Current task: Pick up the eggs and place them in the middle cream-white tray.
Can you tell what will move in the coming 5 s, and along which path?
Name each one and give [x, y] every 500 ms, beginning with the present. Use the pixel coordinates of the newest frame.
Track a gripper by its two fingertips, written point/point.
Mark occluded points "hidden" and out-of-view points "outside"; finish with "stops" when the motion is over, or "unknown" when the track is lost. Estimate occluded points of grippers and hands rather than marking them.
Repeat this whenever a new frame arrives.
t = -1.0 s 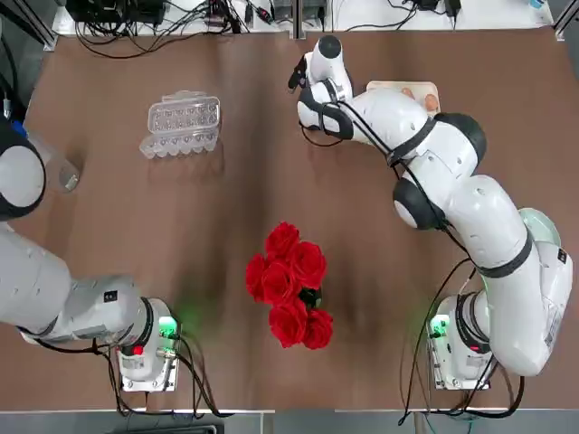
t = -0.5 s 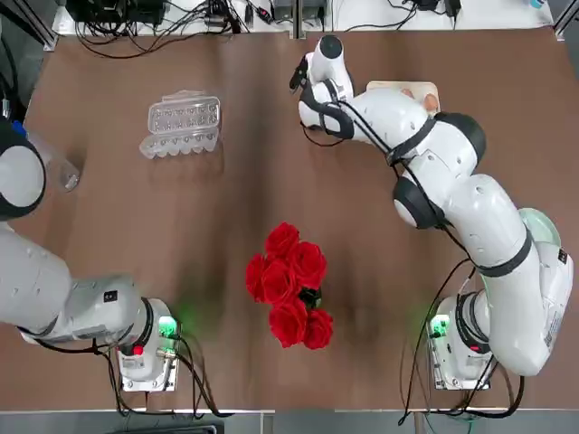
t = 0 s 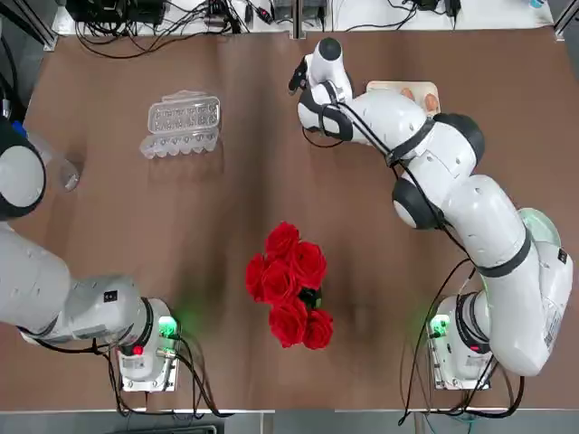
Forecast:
brown egg: hidden hidden hidden hidden [336, 96] [362, 90] [381, 94] [385, 97] [387, 100] stops
right gripper: [315, 120]/[327, 118] [315, 120]/[327, 118] [316, 115]/[328, 113] [320, 107]/[332, 105] [330, 101]/[342, 96] [356, 96]/[367, 90] [374, 100]/[386, 94] [379, 102]/[391, 97] [381, 104]/[393, 99] stops

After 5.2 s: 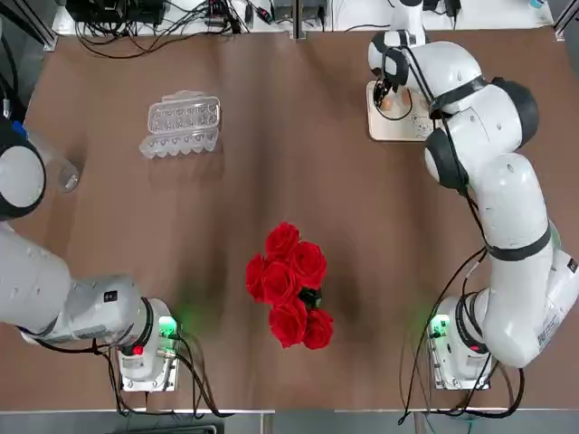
right gripper: [378, 105]/[397, 98] [378, 105]/[397, 98] [378, 105]/[397, 98] [378, 105]/[397, 98] [378, 104]/[397, 96] [377, 103]/[396, 95] [389, 83]/[406, 76] [422, 38]/[441, 31] outside outside outside

